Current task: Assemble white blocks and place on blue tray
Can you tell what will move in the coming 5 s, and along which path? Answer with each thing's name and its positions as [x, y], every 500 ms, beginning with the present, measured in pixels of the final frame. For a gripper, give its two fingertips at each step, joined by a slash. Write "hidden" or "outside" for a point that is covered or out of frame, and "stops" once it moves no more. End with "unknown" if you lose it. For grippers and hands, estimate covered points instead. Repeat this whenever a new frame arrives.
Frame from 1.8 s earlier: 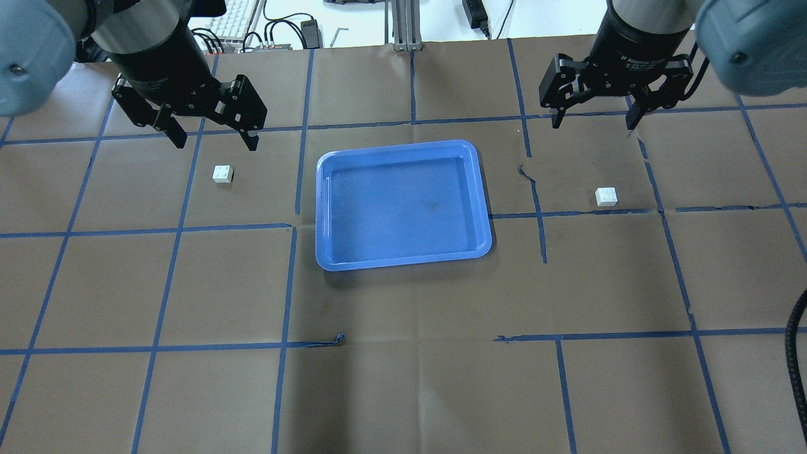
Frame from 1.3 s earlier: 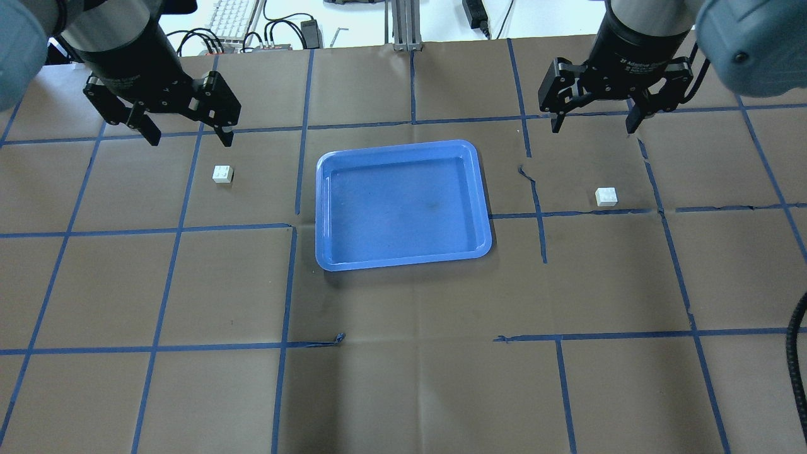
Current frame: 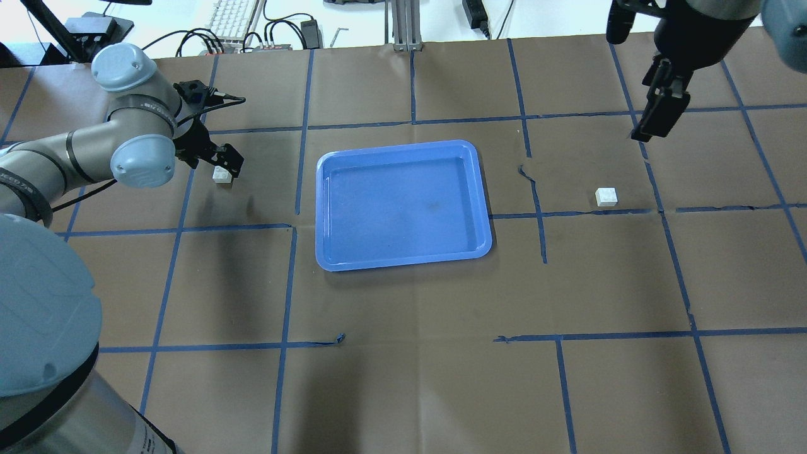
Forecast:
white block: [223, 174] [224, 175] [225, 175] [228, 163] [286, 156] [346, 178] [369, 205] [382, 217] stops
white block: [607, 197] [607, 197] [607, 197] [607, 197] [607, 197] [607, 197] [607, 197] [607, 197] [607, 194] [609, 174] [576, 168]
robot's left gripper: [196, 165]/[235, 173] [207, 170]/[243, 176] [215, 175]/[239, 179] [219, 166]/[233, 169] [275, 150]/[286, 160] [347, 172]/[350, 187] [368, 202]/[368, 217] [379, 208]/[379, 226] [375, 186]/[376, 226] [340, 153]/[341, 198] [275, 148]/[289, 194]
robot's right gripper: [637, 137]/[648, 88] [669, 134]/[651, 87] [660, 155]/[643, 113] [636, 180]/[625, 140] [624, 194]/[617, 156] [616, 211]/[607, 173] [616, 215]/[607, 180] [612, 207]/[608, 188] [613, 201]/[610, 187] [612, 183]/[610, 167] [555, 175]/[553, 159]

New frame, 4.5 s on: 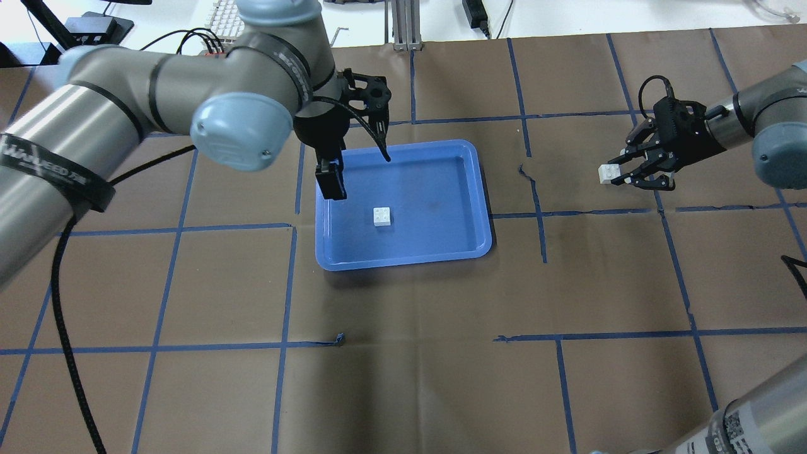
white block: [609, 174] [576, 168] [490, 169] [436, 184] [407, 201] [405, 207] [400, 214] stops
robot's left gripper: [340, 153]/[341, 198] [275, 148]/[289, 194] [217, 151]/[265, 173] [179, 148]/[243, 150] [175, 151]/[242, 145] stops
robot's right gripper: [612, 183]/[610, 167] [555, 175]/[553, 159] [481, 178]/[480, 162] [429, 191]/[429, 176] [410, 207]/[410, 192] [408, 215]/[408, 200] [403, 222]/[403, 207] stops

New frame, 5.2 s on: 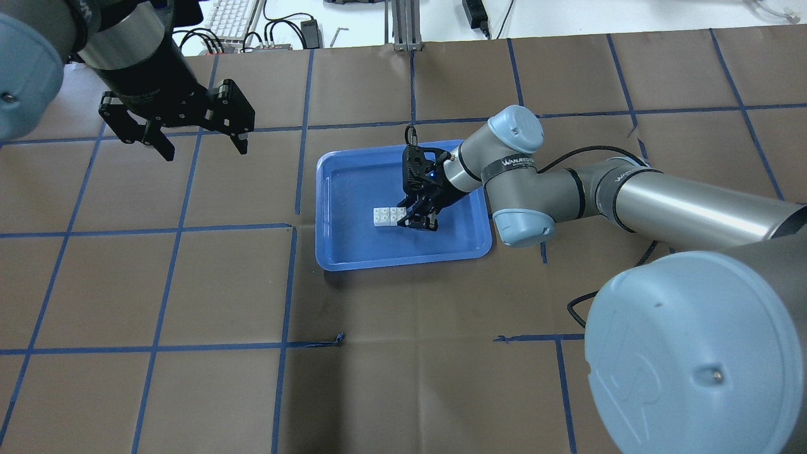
robot's right gripper: [401, 223]/[401, 209] [401, 223]/[401, 208] [401, 224]/[401, 207] [401, 228]/[401, 202] [401, 229]/[401, 201] [402, 230]/[403, 200] [408, 218]/[411, 180] [449, 192]/[457, 152] [510, 167]/[525, 128] [557, 139]/[592, 108] [575, 130]/[639, 119]

